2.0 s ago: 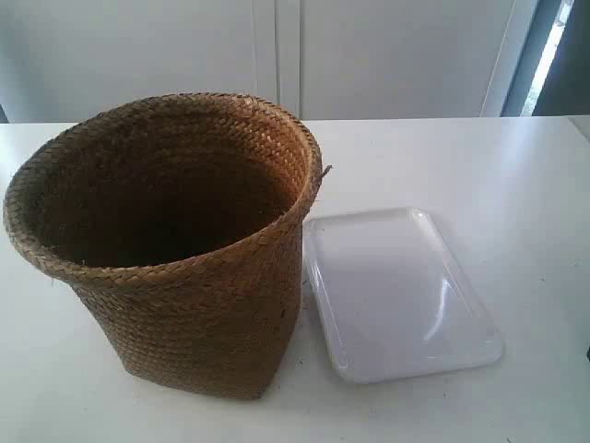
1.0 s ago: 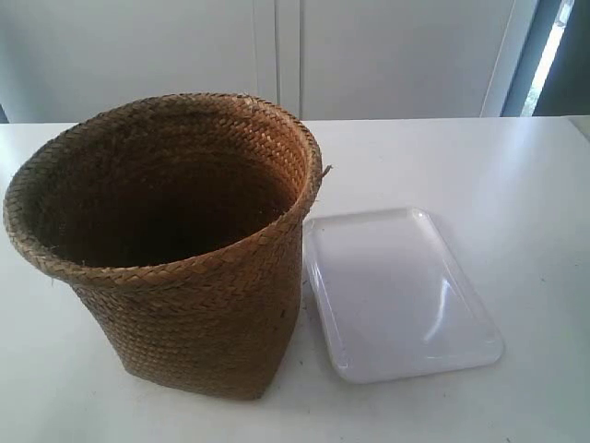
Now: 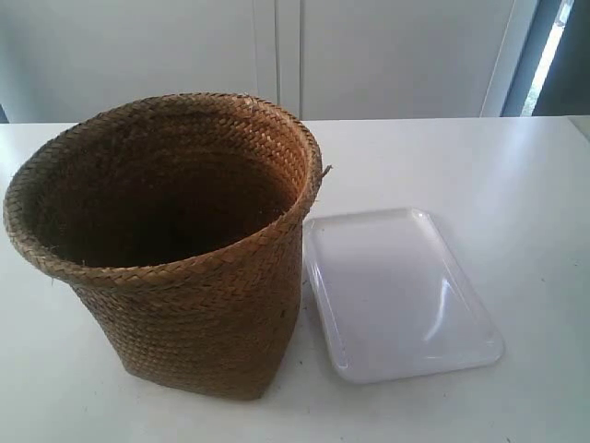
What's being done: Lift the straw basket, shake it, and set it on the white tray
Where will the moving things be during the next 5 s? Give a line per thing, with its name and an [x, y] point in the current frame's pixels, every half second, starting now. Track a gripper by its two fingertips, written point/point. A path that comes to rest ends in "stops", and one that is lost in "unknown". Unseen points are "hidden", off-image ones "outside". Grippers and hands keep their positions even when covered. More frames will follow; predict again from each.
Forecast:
straw basket: [170, 238] [170, 238] [170, 238] [170, 238] [170, 238] [170, 238] [170, 238] [170, 238] [176, 236] [176, 178] [172, 145]
pile of red cylinders: hidden hidden hidden hidden hidden hidden hidden hidden [210, 293] [215, 245] [220, 215]
robot's left gripper: outside outside outside outside outside outside/[50, 43] [18, 81]/[78, 65] [62, 110]/[116, 94] [90, 109]/[104, 105] [72, 14]/[87, 9] [45, 22]/[61, 18]
robot's right gripper: outside outside outside outside [351, 37]/[402, 63] [319, 126]/[378, 159] [302, 150]/[364, 178] [262, 187]/[319, 208] [285, 199]/[293, 202] [288, 127]/[295, 129] [284, 109]/[292, 109]

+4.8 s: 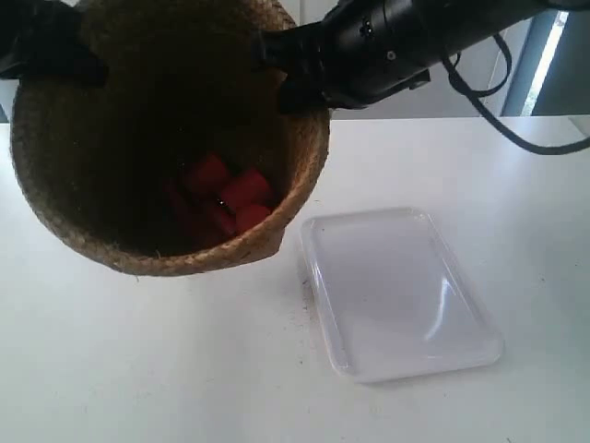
straw basket: [170, 131] [176, 167] [171, 152] [192, 153] [197, 167] [195, 182] [189, 165] [183, 147] [193, 172] [189, 198] [184, 185]
pile of red cylinders: [219, 205] [221, 230] [235, 185] [252, 201] [256, 217] [257, 228] [243, 209] [229, 190] [241, 222] [226, 250] [228, 239]
robot's left gripper: [48, 0]/outside [20, 36]/[36, 33] [5, 5]/[21, 3] [31, 23]/[47, 21] outside outside/[11, 1] outside outside outside outside outside
robot's right gripper: [280, 105]/[288, 106] [296, 136]/[304, 134] [295, 105]/[304, 103] [318, 124]/[327, 123] [368, 97]/[377, 96] [338, 144]/[347, 142] [324, 101]/[333, 100] [327, 157]/[335, 156] [327, 80]/[336, 79] [314, 93]/[323, 92] [315, 147]/[324, 146]

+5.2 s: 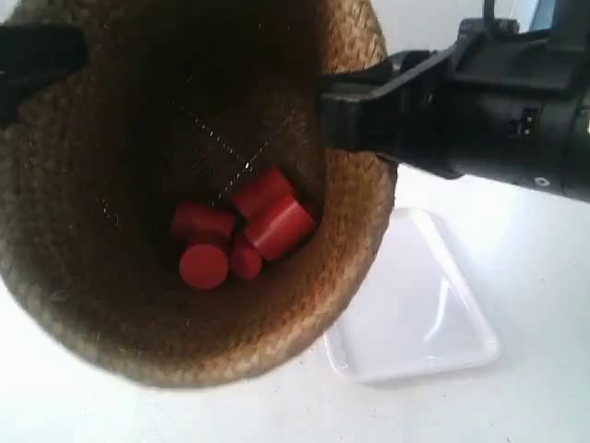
straw basket: [186, 174] [212, 201] [195, 172] [196, 215] [192, 184] [188, 197] [172, 201] [171, 159] [189, 161] [196, 211] [194, 218]
pile of red cylinders: [242, 231] [262, 249] [247, 235] [243, 263] [264, 225] [236, 240] [219, 259] [226, 208] [256, 220] [248, 269] [240, 262]
robot's right gripper: [314, 112]/[323, 112] [322, 93]/[332, 92] [320, 153]/[329, 152] [305, 121]/[314, 119] [300, 159]/[309, 157] [294, 113]/[303, 112] [270, 145]/[279, 143] [276, 63]/[286, 61] [275, 83]/[284, 80] [274, 140]/[283, 138] [277, 153]/[286, 149]

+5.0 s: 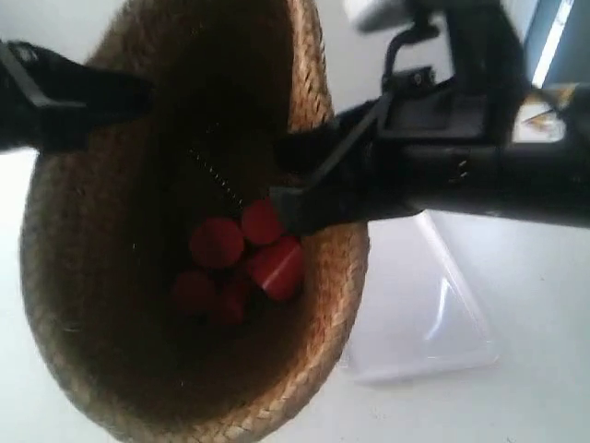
straw basket: [194, 218] [204, 186] [253, 202] [309, 185] [380, 175] [415, 189] [422, 183] [415, 205] stops
pile of red cylinders: [240, 262] [253, 231] [279, 279] [303, 296] [373, 288] [406, 281] [406, 266] [398, 286] [398, 286] hidden hidden
robot's left gripper: outside outside outside [142, 40]/[160, 33] [234, 26]/[253, 21] [276, 57]/[294, 52] [289, 60]/[307, 55] [287, 79]/[304, 76] [286, 79]/[303, 76] [270, 78]/[315, 71] [253, 69]/[324, 61]
robot's right gripper: [277, 153]/[286, 149] [317, 91]/[327, 88] [367, 113]/[376, 112] [436, 147]/[446, 145] [503, 114]/[513, 113] [520, 132]/[529, 130] [516, 113]/[525, 111] [506, 145]/[514, 144] [510, 146]/[518, 144] [490, 151]/[542, 141] [493, 119]/[547, 107]

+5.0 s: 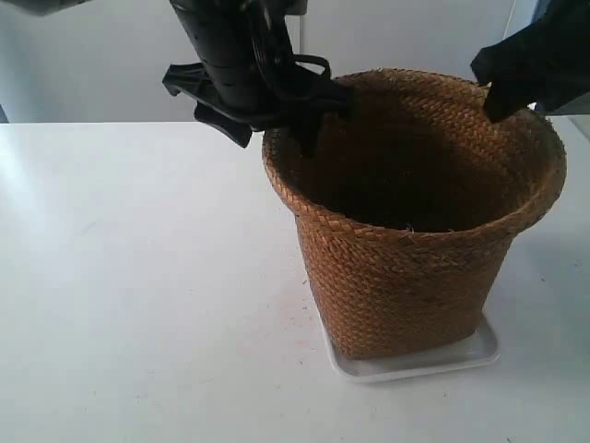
robot's left gripper: [253, 69]/[324, 61] outside outside outside outside [50, 32]/[55, 34] outside outside outside outside outside
robot's right gripper: [493, 119]/[547, 107] [532, 55]/outside [565, 32]/[566, 31] outside outside stops

